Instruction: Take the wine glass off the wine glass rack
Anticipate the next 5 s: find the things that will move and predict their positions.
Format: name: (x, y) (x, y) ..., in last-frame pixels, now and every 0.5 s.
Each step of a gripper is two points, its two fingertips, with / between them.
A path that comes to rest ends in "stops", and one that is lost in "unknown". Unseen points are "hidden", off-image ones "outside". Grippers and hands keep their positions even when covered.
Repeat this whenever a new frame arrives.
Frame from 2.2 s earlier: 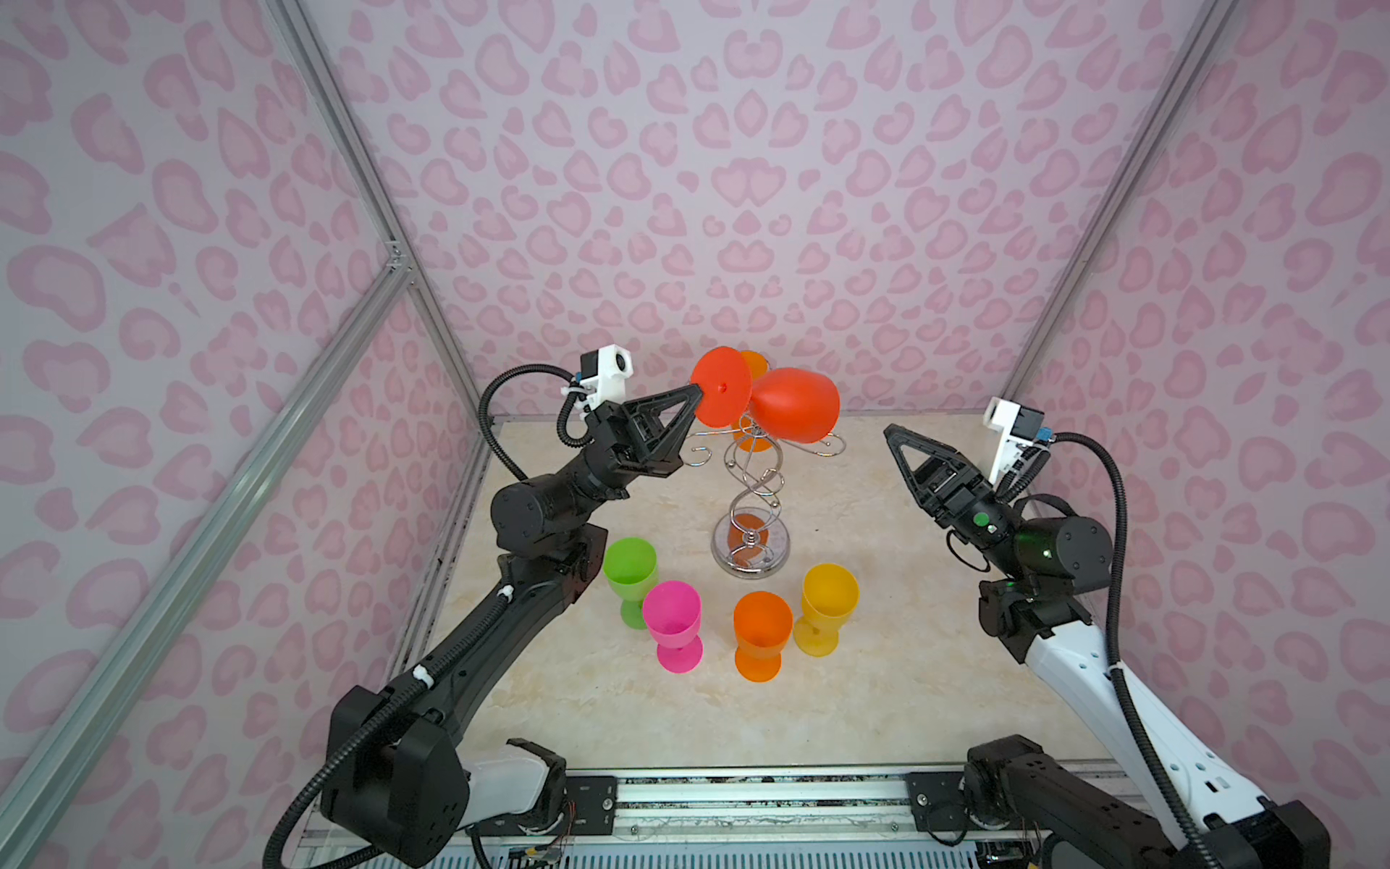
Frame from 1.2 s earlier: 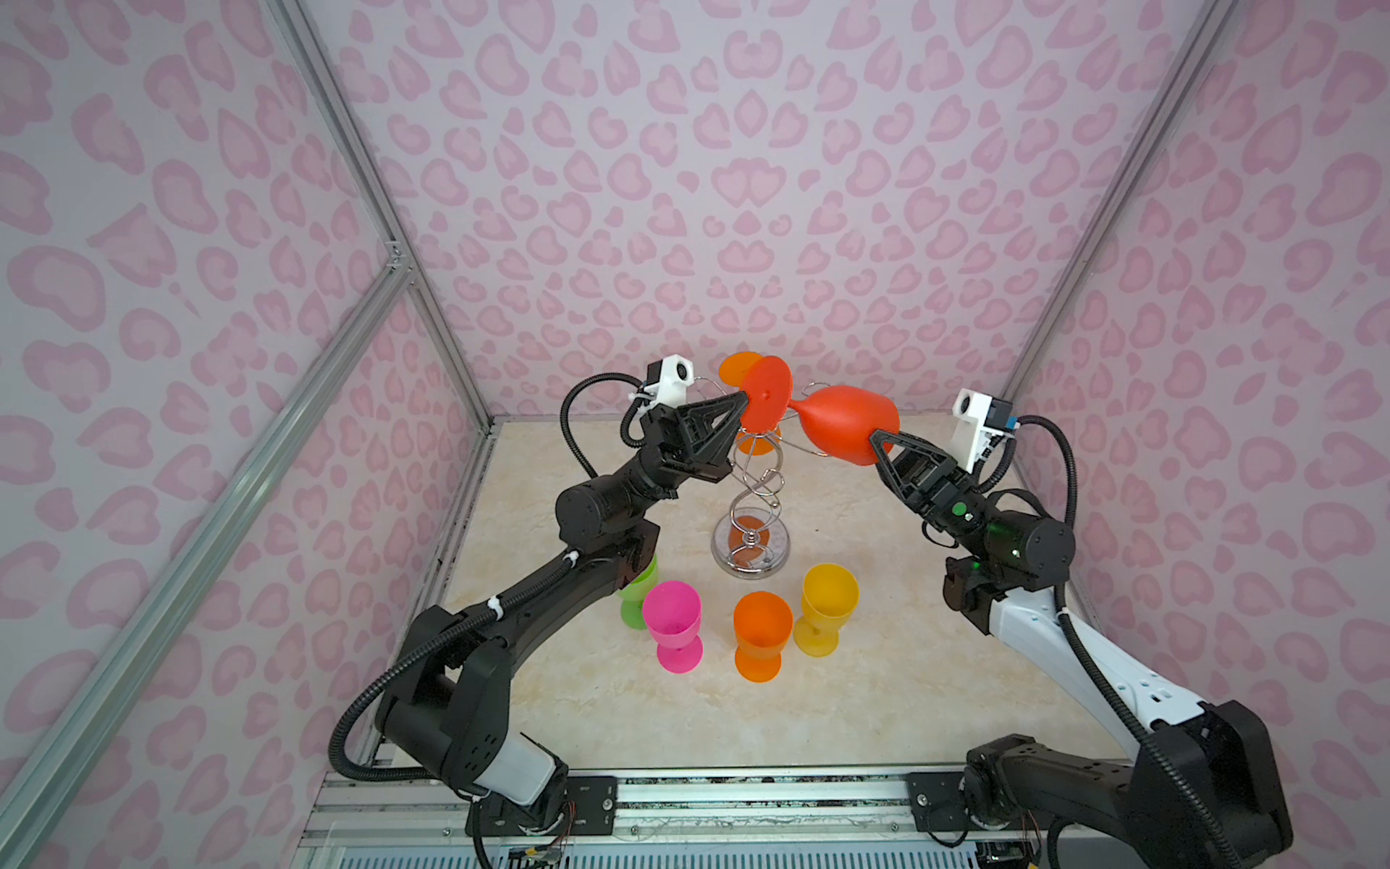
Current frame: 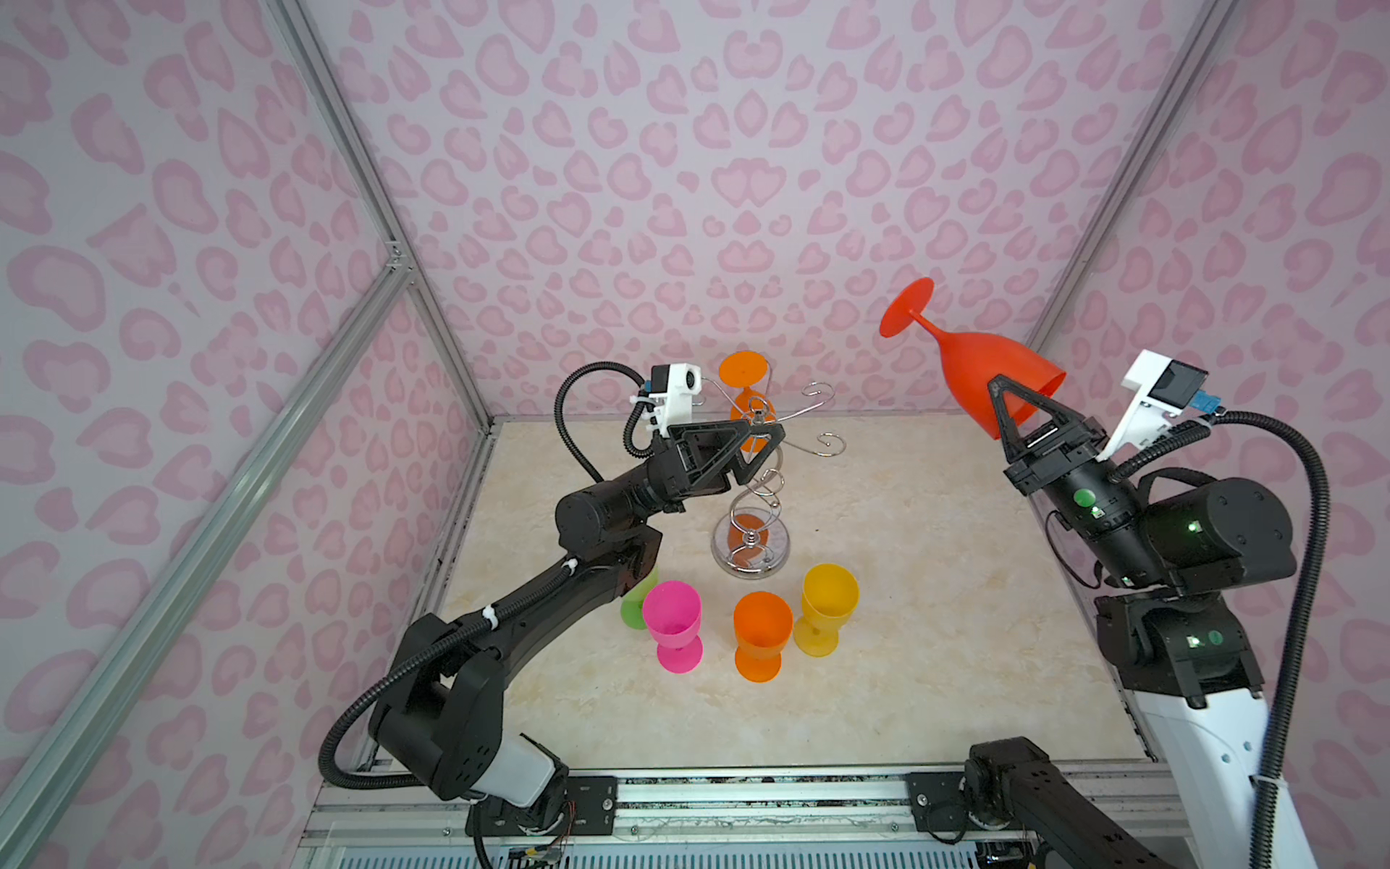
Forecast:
red wine glass: (982, 367) (934, 532) (884, 562) (865, 554) (857, 547) stops
robot's left gripper: (781, 431)/(750, 429) (767, 438)/(755, 458) (761, 448)/(764, 467) (758, 452)/(763, 471) (758, 454)/(764, 473) (761, 454)/(767, 472) (714, 418)/(725, 427) (651, 328)/(676, 319) (681, 340)/(696, 327) (709, 368)/(723, 356) (717, 371)/(728, 362)
robot's right gripper: (990, 379)/(990, 379) (929, 524)/(930, 524) (867, 553)/(868, 553) (848, 547)/(848, 547) (839, 548)/(846, 547) (835, 537)/(850, 534) (858, 529)/(874, 527) (913, 519)/(931, 520) (927, 528)/(945, 530) stops

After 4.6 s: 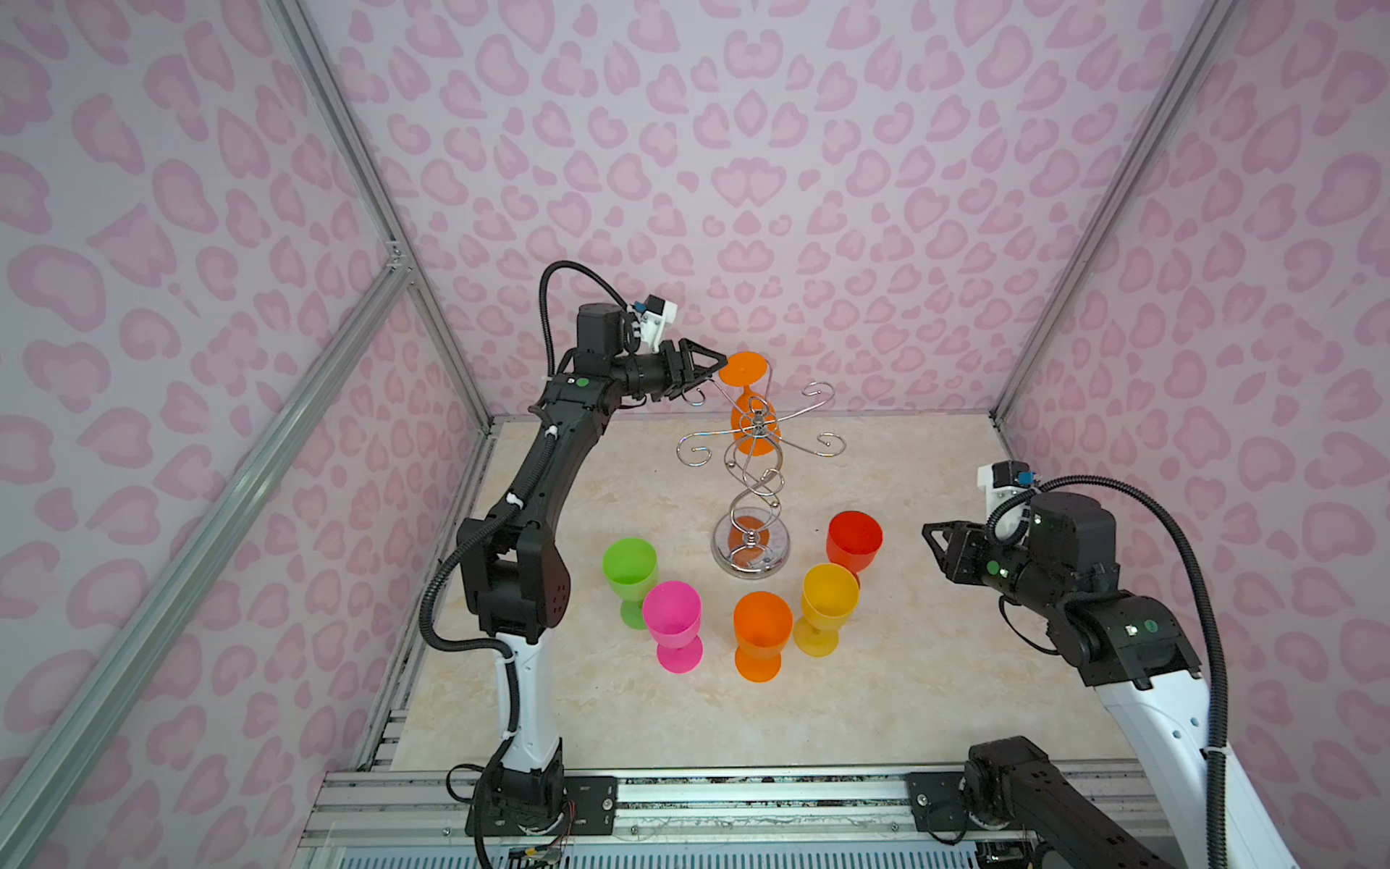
robot's left gripper: (712, 371)/(726, 359) (718, 371)/(728, 362) (721, 367)/(728, 360) (692, 347)/(699, 340) (708, 348)/(715, 342) (721, 359)/(726, 353) (726, 361)/(729, 357) (719, 357)/(722, 353) (715, 357)/(718, 352) (688, 354)/(692, 349) (665, 387)/(671, 381)

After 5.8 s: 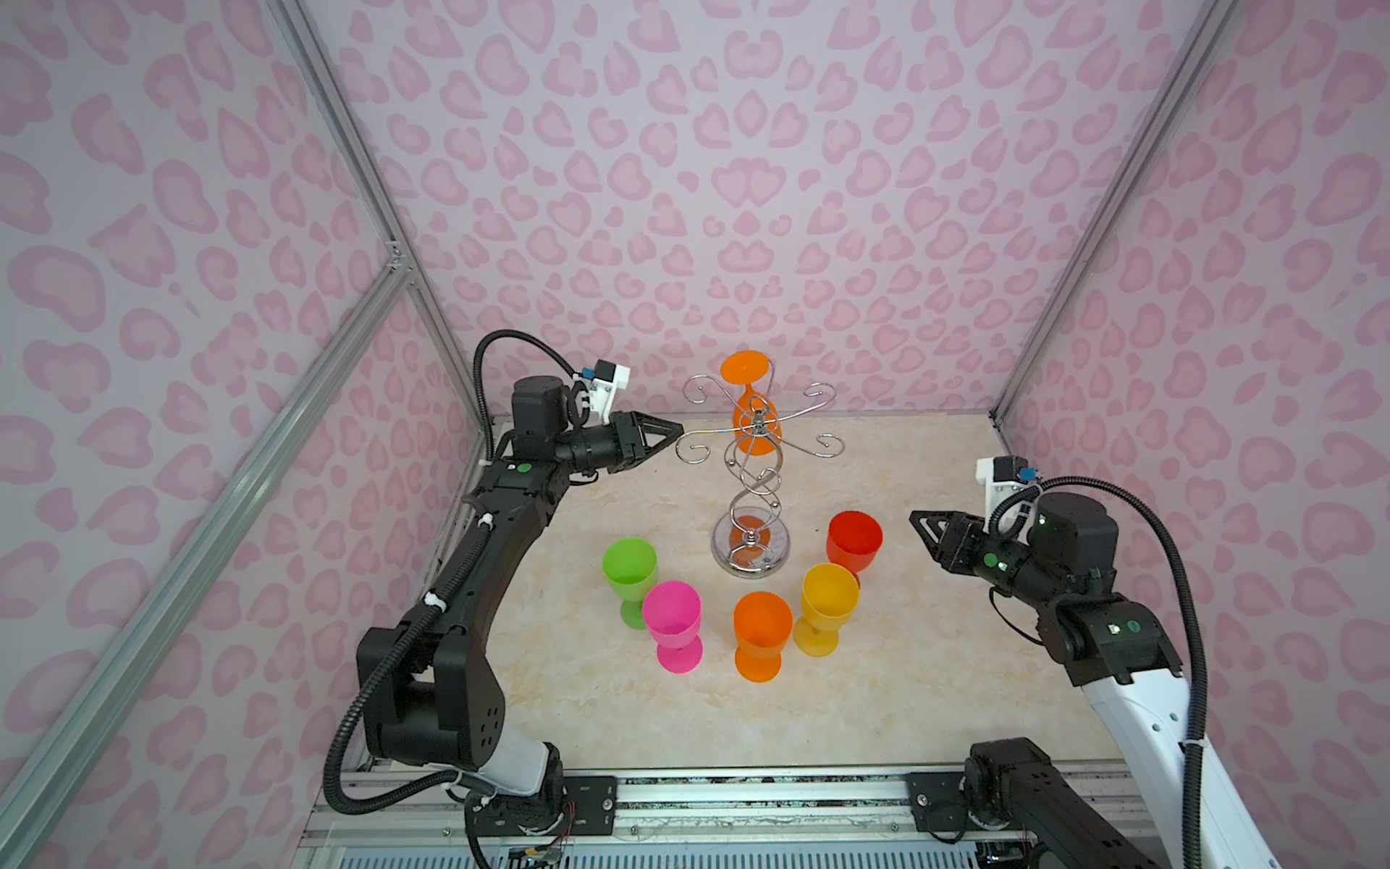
robot's right gripper: (913, 515)/(926, 518) (912, 516)/(926, 520) (911, 519)/(925, 523) (911, 522)/(925, 525) (911, 521)/(925, 525) (909, 521)/(922, 525) (899, 499)/(910, 503) (849, 447)/(855, 451) (839, 457)/(846, 462) (828, 451)/(832, 455) (832, 446)/(833, 447)

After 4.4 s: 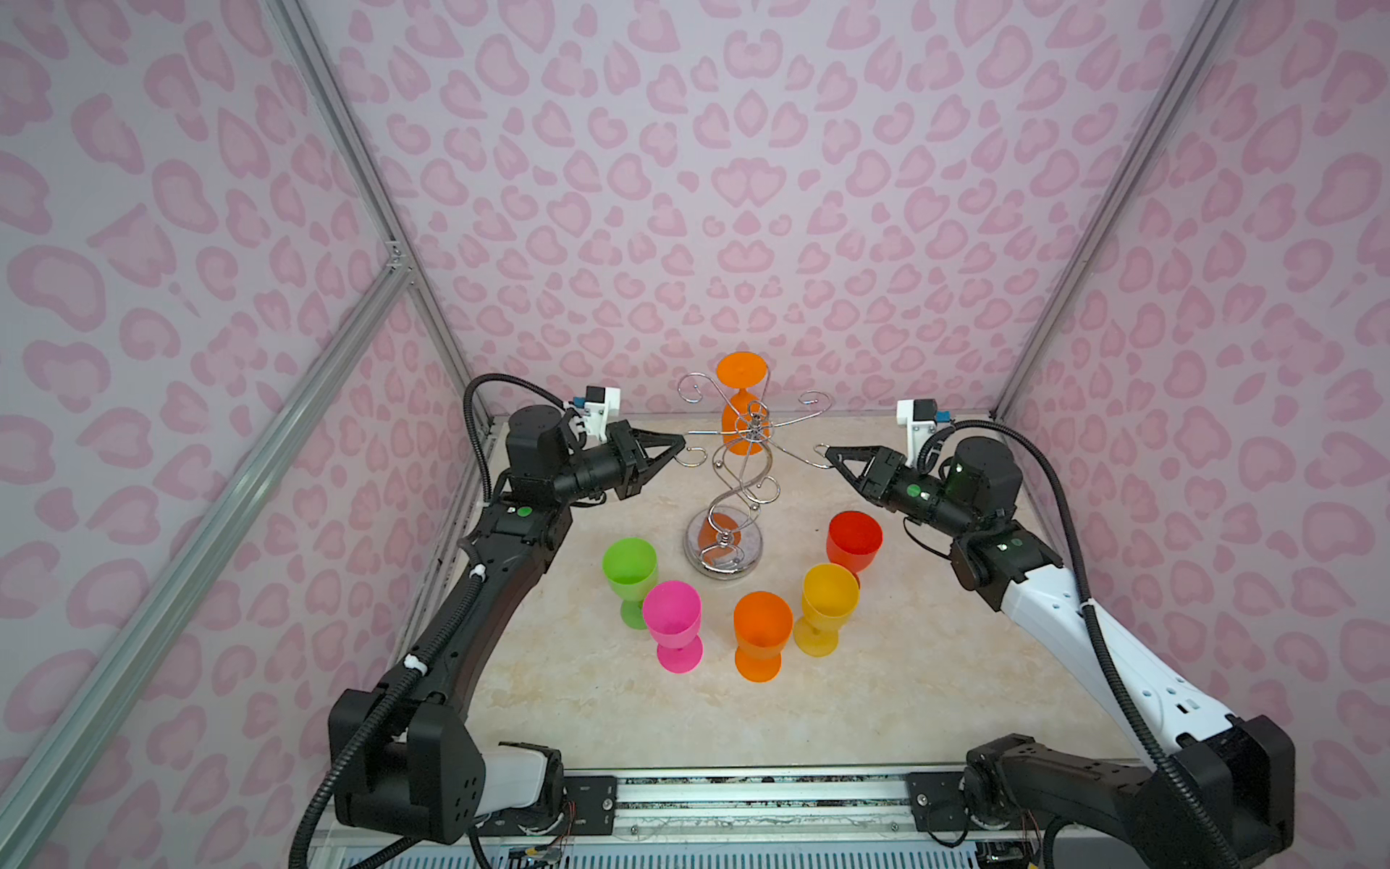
orange wine glass: (743, 404) (743, 404) (745, 404) (747, 404) (751, 400) (762, 403) (768, 413) (769, 426) stops
chrome wire glass rack: (736, 478) (734, 478) (734, 476) (732, 474) (732, 466) (746, 470) (754, 482) (758, 498) stops
robot's left gripper: (683, 442)/(684, 440) (681, 439)/(681, 437) (681, 438)/(681, 437) (680, 438)/(681, 436) (680, 434)/(681, 432) (686, 435)/(686, 433) (691, 456)/(691, 454) (690, 471)/(690, 470) stops
robot's right gripper: (827, 452)/(833, 457) (832, 447)/(833, 448) (828, 447)/(831, 452) (820, 454)/(821, 457) (819, 456)/(820, 457) (832, 452)/(832, 453) (839, 469)/(840, 470) (844, 479)/(844, 480) stops

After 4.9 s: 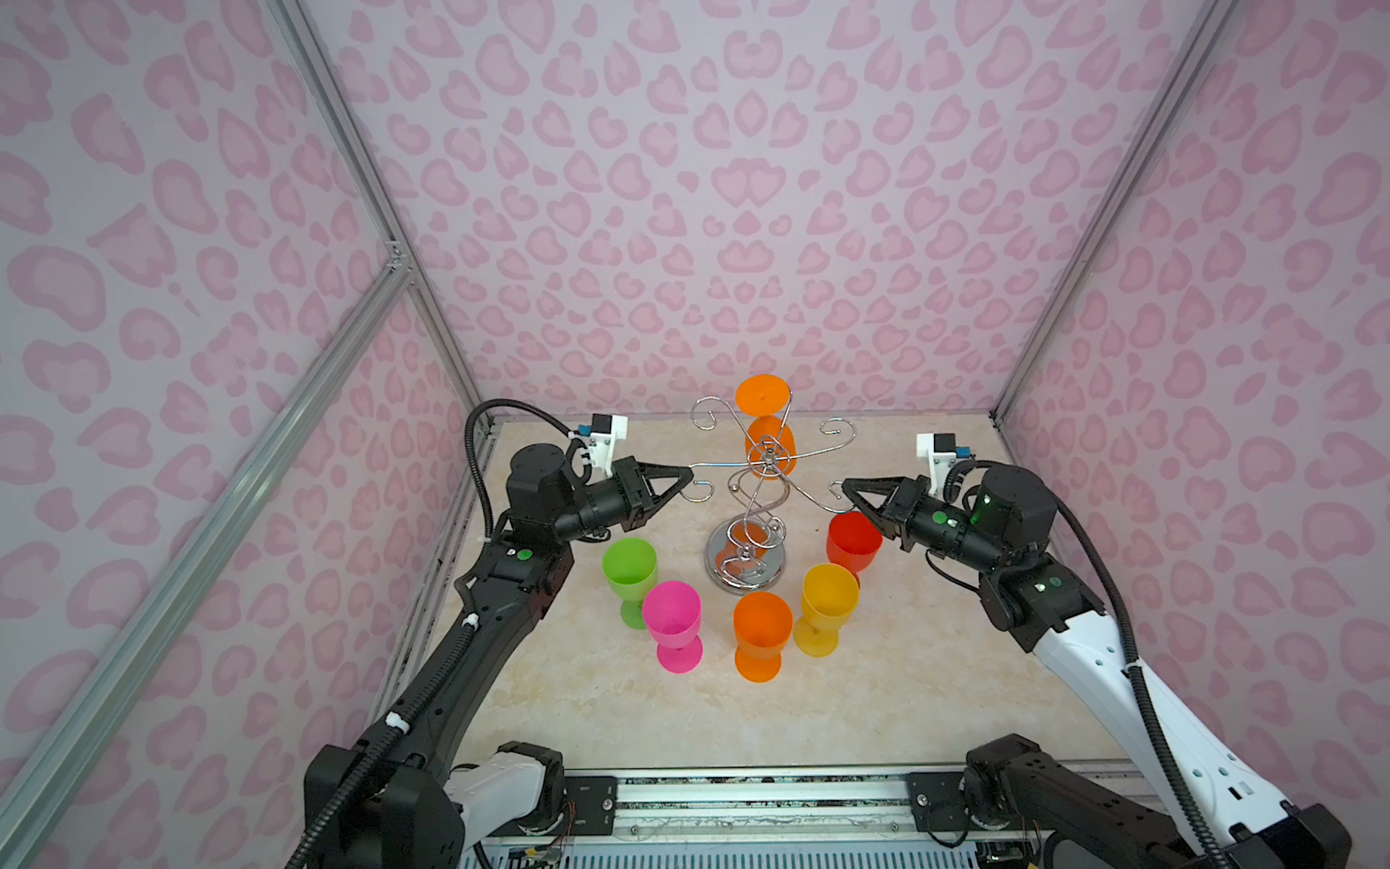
robot's left gripper: (689, 474)/(690, 473) (687, 470)/(689, 466) (681, 469)/(691, 451) (631, 418)/(645, 401) (678, 365)/(692, 353) (715, 374)/(723, 365) (732, 384)/(736, 377) (737, 383)/(739, 378) stops
robot's right gripper: (845, 483)/(845, 484) (848, 467)/(850, 471) (861, 458)/(863, 466) (895, 458)/(897, 466) (897, 471)/(900, 480) (899, 475)/(902, 484) (899, 477)/(902, 486) stops

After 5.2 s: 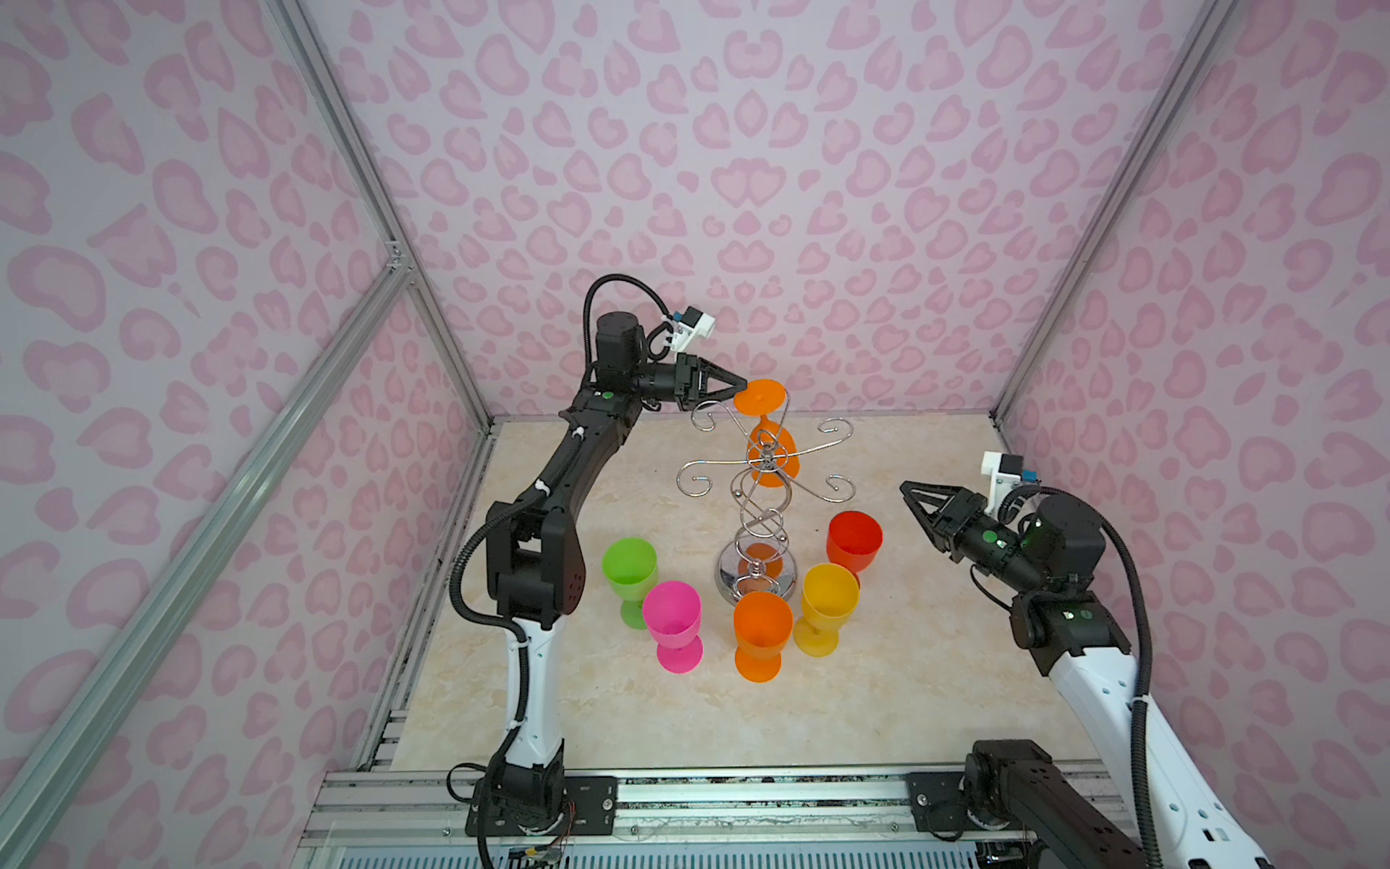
orange wine glass: (769, 434) (769, 422) (767, 413) (769, 408) (769, 402) (774, 402) (777, 398) (779, 399) (781, 406) (777, 411) (769, 404)

